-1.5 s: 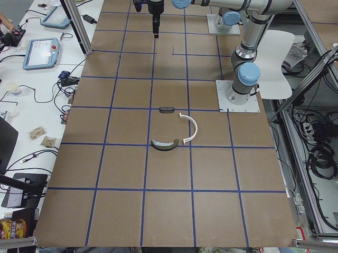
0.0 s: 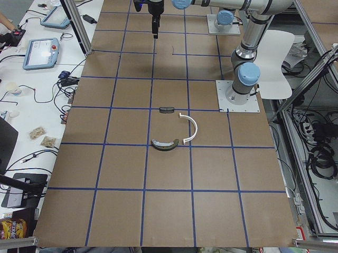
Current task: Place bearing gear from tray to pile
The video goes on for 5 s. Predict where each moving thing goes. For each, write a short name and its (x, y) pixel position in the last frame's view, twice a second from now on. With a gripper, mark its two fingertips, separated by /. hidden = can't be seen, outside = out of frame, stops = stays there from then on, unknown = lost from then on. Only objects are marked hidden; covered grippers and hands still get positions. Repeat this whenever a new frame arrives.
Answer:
robot's right gripper: outside outside outside outside outside outside outside outside outside outside (152, 24)/(152, 22)

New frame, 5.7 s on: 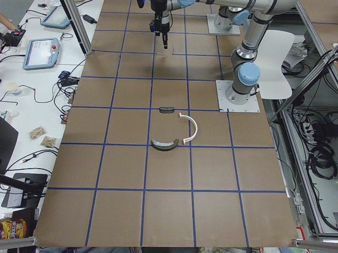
small black bearing gear: (166, 47) (166, 50) (165, 53) (165, 54) (165, 54) (165, 54) (165, 54) (165, 54) hidden hidden hidden
robot's left gripper: (158, 36)/(159, 26) (158, 36)/(159, 25) (157, 36)/(159, 25) (158, 37)/(159, 26) (160, 36)/(162, 25) (157, 42)/(159, 32) (161, 48)/(163, 40) (163, 52)/(163, 44) (166, 55)/(165, 47) (165, 59)/(165, 52) (165, 61)/(165, 55)
robot's right gripper: (167, 49)/(167, 47) (168, 54)/(168, 52) (164, 53)/(164, 47) (155, 29)/(156, 22) (156, 0)/outside outside outside outside outside outside outside

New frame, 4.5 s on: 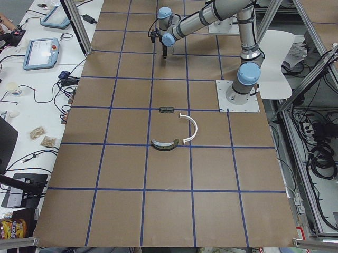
small black bearing gear: hidden hidden hidden hidden hidden (152, 94) (156, 105) (159, 116) (162, 125) stops
small black bearing gear: hidden hidden hidden hidden hidden (150, 26) (155, 36) (161, 47) (165, 55) hidden hidden
robot's left gripper: (165, 59)/(165, 52) (165, 61)/(165, 55) (165, 58)/(165, 55) (164, 56)/(164, 54) (155, 71)/(155, 69) (152, 98)/(152, 96) (156, 117)/(156, 114) (161, 124)/(162, 121) (157, 123)/(158, 111) (150, 99)/(150, 88) (152, 72)/(151, 63)
robot's right gripper: outside outside outside outside (149, 7)/(149, 6) (153, 32)/(154, 30) (164, 50)/(165, 49) (167, 54)/(167, 52) (167, 55)/(168, 52) (159, 41)/(162, 35) (159, 3)/outside

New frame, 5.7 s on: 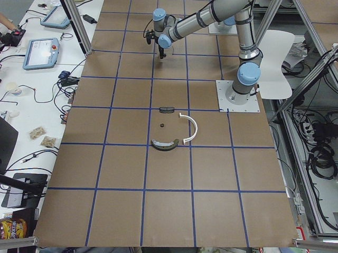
small black bearing gear: (165, 55) (165, 55) (165, 55) hidden hidden hidden hidden (163, 122) stops
robot's left gripper: (162, 59)/(161, 50) (164, 60)/(163, 53) (164, 58)/(164, 55) (161, 57)/(161, 54) (152, 76)/(153, 73) (155, 109)/(156, 105) (160, 121)/(161, 117) (161, 123)/(162, 119) (155, 118)/(158, 109) (146, 64)/(148, 54) (158, 25)/(160, 16)

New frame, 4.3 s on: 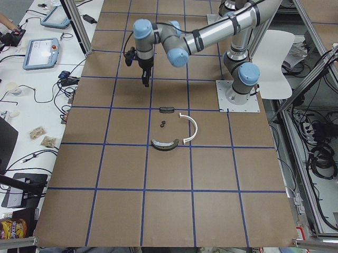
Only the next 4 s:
robot's left gripper: (148, 86)/(150, 76) (153, 31)/(155, 21) (159, 33)/(160, 23) (159, 45)/(158, 35) (160, 48)/(159, 38) (159, 49)/(158, 38) (159, 49)/(157, 38) stops

